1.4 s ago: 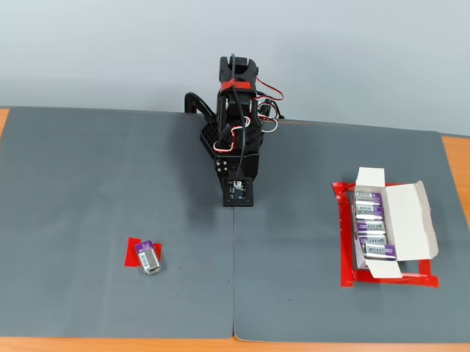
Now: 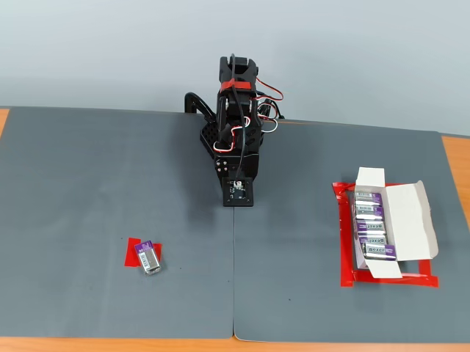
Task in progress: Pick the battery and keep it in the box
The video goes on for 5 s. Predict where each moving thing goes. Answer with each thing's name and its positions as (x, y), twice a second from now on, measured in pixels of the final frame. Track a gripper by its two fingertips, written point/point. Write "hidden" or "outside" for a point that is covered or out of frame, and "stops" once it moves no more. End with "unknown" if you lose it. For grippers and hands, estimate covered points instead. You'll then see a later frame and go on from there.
gripper: (233, 206)/(232, 206) (233, 206)/(232, 206) (233, 206)/(232, 206) (232, 205)/(232, 205) (233, 216)/(233, 216) (196, 224)/(196, 224) (161, 237)/(161, 237) (160, 249)/(160, 249) (160, 250)/(140, 252) (161, 254)/(140, 257) (161, 258)/(140, 261)

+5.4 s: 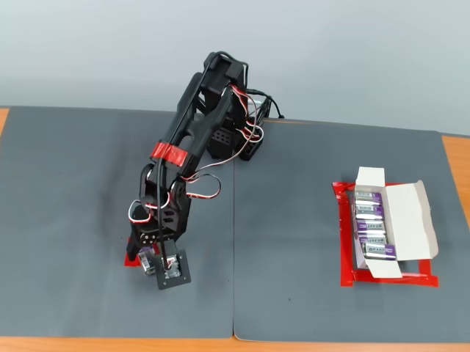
purple and silver 9V battery: (148, 257) (148, 257) (153, 257) (155, 257) (178, 253) (234, 249) (295, 243) (326, 230) (357, 217) (377, 212) (379, 217)
gripper: (160, 257)/(139, 260) (160, 258)/(140, 262) (159, 258)/(142, 260) (158, 257)/(148, 259) (173, 251)/(162, 252) (228, 256)/(218, 258) (309, 242)/(303, 248) (357, 213)/(355, 220) (372, 210)/(372, 217) (378, 214)/(378, 222) (379, 217)/(378, 225)

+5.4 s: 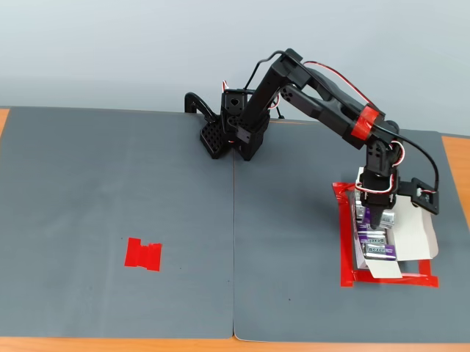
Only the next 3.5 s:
gripper: (379, 217)/(378, 225) (381, 214)/(378, 230) (393, 209)/(393, 210) (339, 209)/(338, 209) (263, 205)/(262, 205) (243, 209)/(242, 209) (233, 215)/(233, 215) (235, 207)/(234, 207)

